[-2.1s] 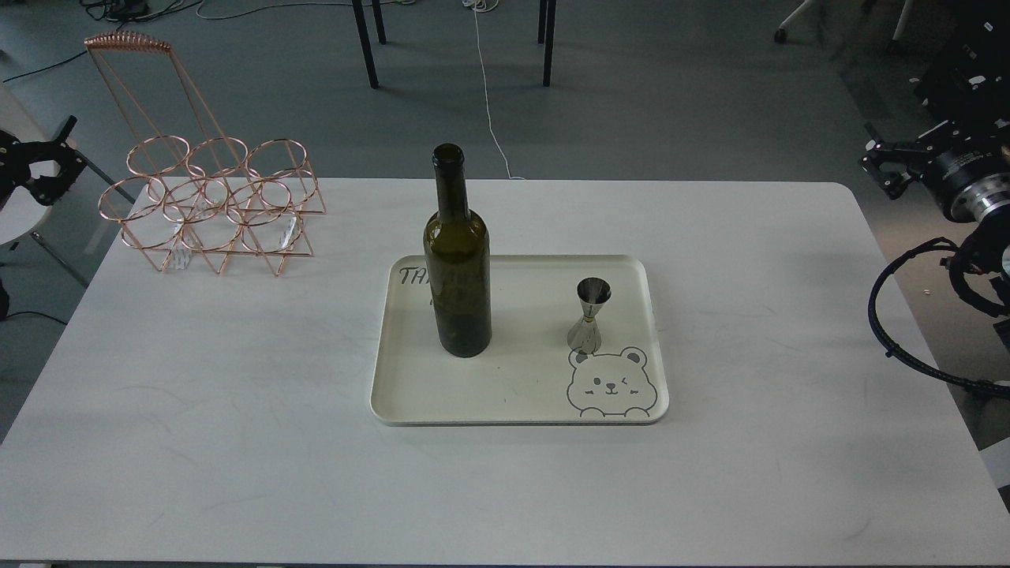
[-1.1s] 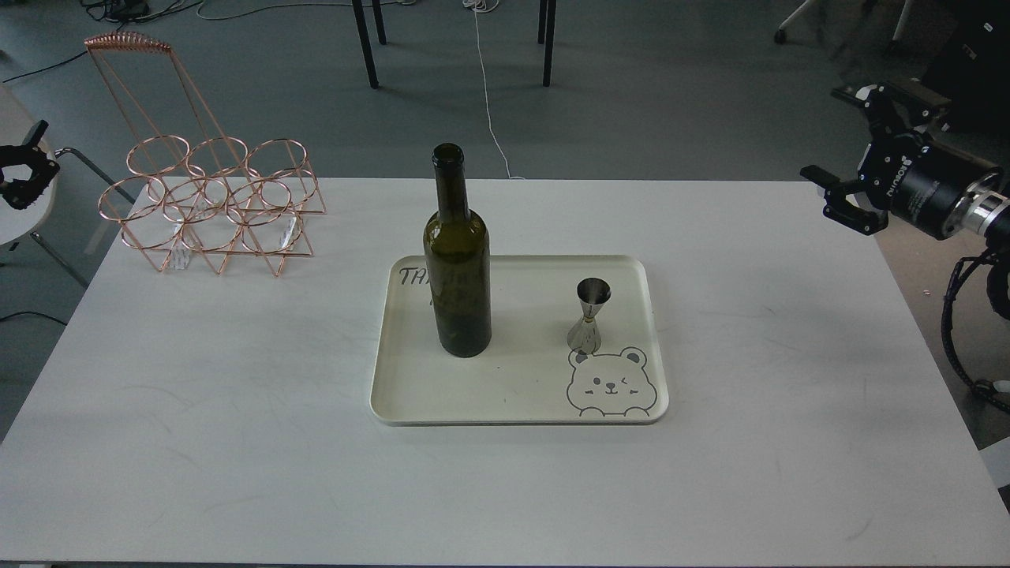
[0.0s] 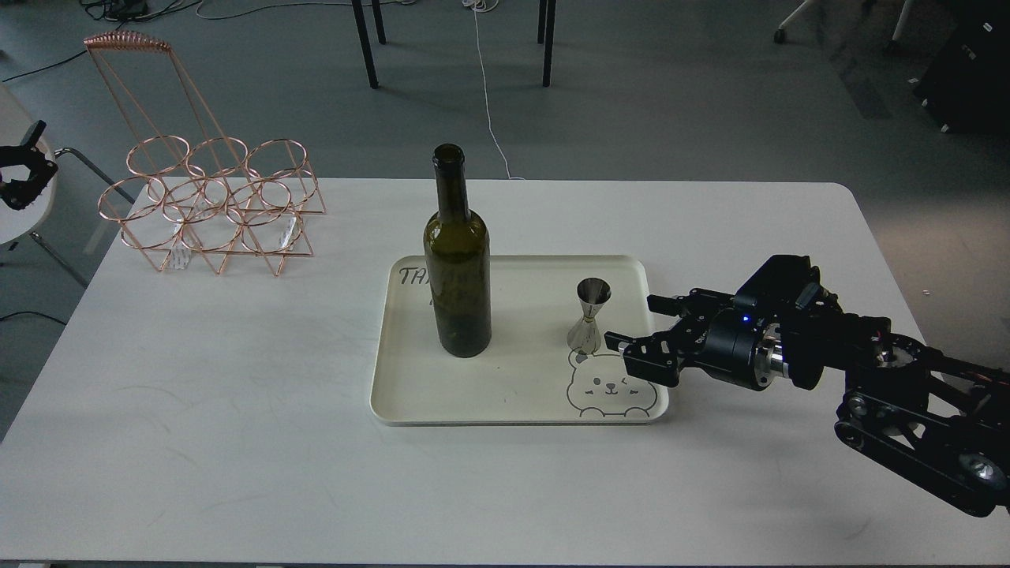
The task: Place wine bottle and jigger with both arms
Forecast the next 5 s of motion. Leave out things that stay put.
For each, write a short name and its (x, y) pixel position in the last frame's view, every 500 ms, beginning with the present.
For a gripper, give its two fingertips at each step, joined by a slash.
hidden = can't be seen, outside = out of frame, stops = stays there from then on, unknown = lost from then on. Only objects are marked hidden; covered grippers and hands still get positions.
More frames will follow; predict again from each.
steel jigger: (589, 316) (589, 316) (594, 300) (602, 278) (623, 243) (708, 259) (793, 284) (790, 303) stops
robot's left gripper: outside/(41, 126) outside/(31, 126) outside/(23, 132) outside/(23, 133) outside/(16, 120) outside/(21, 120) outside/(26, 117) outside/(13, 107) outside outside (173, 41)/(180, 114)
robot's right gripper: (605, 339)/(642, 307) (575, 328)/(604, 304) (570, 323)/(587, 310) (579, 313)/(580, 313) (616, 240)/(617, 240) (754, 236)/(755, 236) (780, 281)/(791, 278) (772, 298)/(797, 292) (768, 303)/(825, 287) (846, 139)/(891, 160) (903, 28)/(892, 95)

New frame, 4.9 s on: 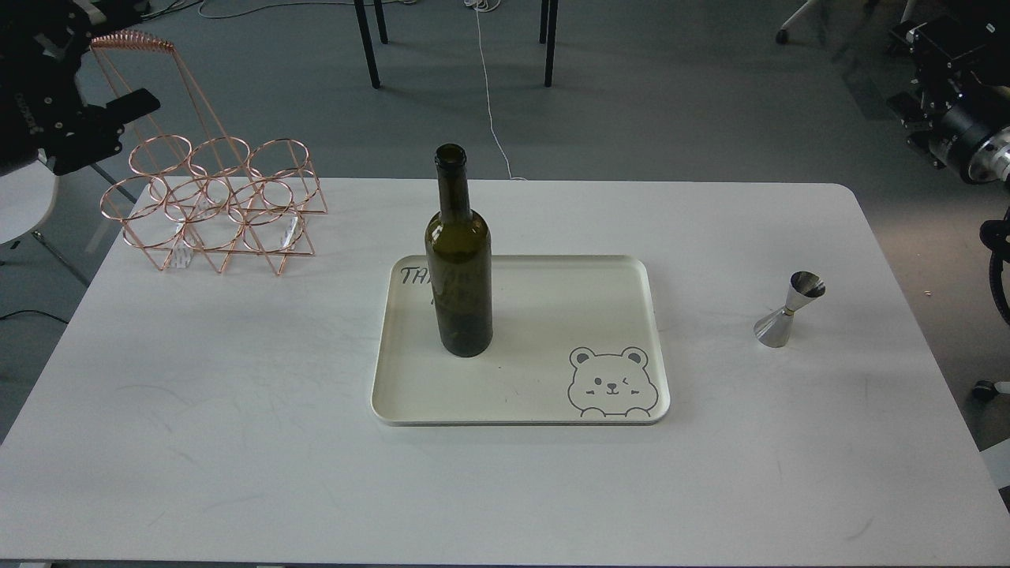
dark green wine bottle: (458, 262) (458, 262) (458, 262) (458, 262) (458, 262) (458, 262) (456, 260) (448, 245) (300, 110) (204, 98) (215, 107)
robot's left gripper: (134, 19)/(153, 100) (342, 168)/(300, 165) (412, 224)/(367, 196) (455, 225)/(410, 191) (484, 206)/(438, 173) (484, 188)/(447, 164) (475, 186)/(460, 176) (444, 143)/(436, 138) outside outside outside
robot's right gripper: (902, 27)/(896, 93) (913, 23)/(868, 95) (894, 9)/(849, 83) (892, 1)/(846, 76) (890, 12)/(847, 86) (888, 6)/(843, 81) (891, 5)/(847, 80) outside/(857, 73) stops

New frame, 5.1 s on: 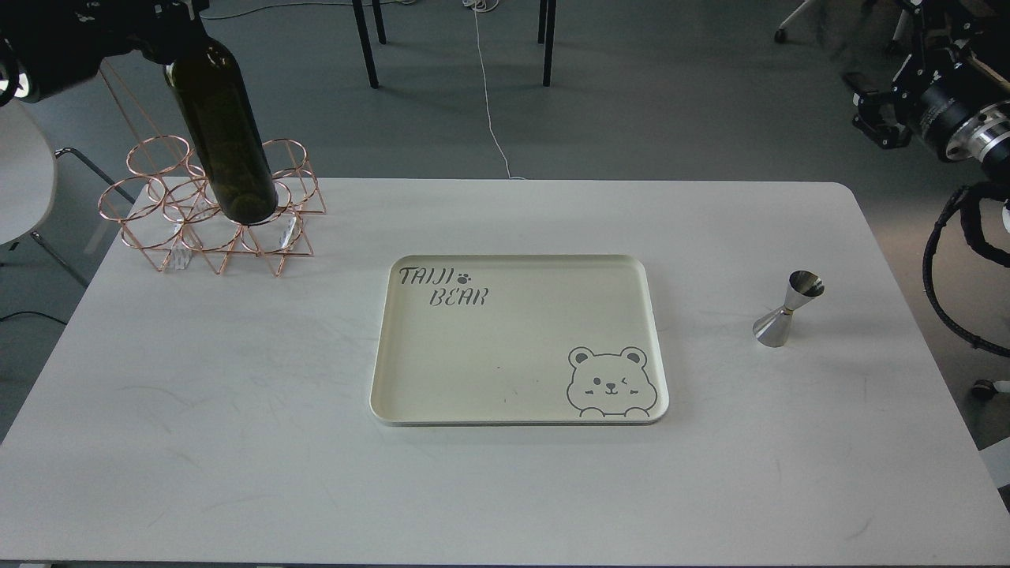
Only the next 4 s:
dark green wine bottle: (216, 109) (218, 104) (231, 122) (240, 148) (247, 174) stops
robot's left gripper: outside outside (215, 20)/(205, 16) (235, 63)/(214, 55) (254, 82)/(203, 63) outside outside/(63, 29) (16, 15)/(107, 77) (62, 92)/(146, 136)
robot's right gripper: outside/(851, 70) outside/(853, 69) outside/(852, 70) outside/(858, 69) outside/(857, 69) outside/(866, 64) outside/(935, 40) outside/(936, 99) (971, 101)/(889, 142)

